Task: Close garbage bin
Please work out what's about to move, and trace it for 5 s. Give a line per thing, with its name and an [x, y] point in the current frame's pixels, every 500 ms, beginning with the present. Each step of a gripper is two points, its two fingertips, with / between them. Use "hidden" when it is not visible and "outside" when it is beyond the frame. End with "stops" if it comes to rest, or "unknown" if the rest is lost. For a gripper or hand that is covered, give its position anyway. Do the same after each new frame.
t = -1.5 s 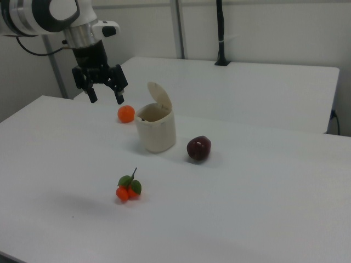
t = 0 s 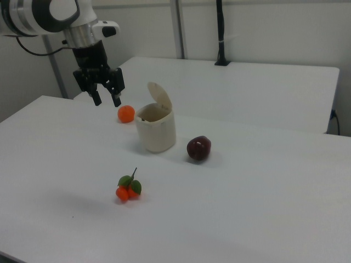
cream garbage bin lid: [160, 96] [160, 96] [160, 96] [160, 96] [160, 96] [160, 96] [159, 97] [157, 99] [156, 102] [155, 108] [154, 111]
gripper: [119, 105]/[100, 104] [110, 107]/[110, 107] [122, 99]/[122, 99] [141, 92]/[141, 92] [152, 80]/[152, 79] [161, 79]/[161, 79] [162, 80]/[162, 79] [162, 88]/[162, 88] [156, 100]/[156, 100] [148, 109]/[148, 109] [148, 114]/[148, 114]

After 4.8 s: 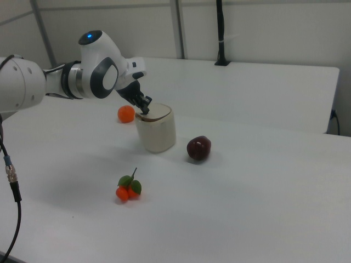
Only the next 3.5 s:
gripper: [147, 112]/[147, 112] [148, 116]/[148, 116] [148, 116]/[148, 116] [148, 115]/[147, 114] [133, 108]/[133, 107] [110, 110]/[109, 110] [104, 110]/[100, 109] [112, 108]/[91, 105]

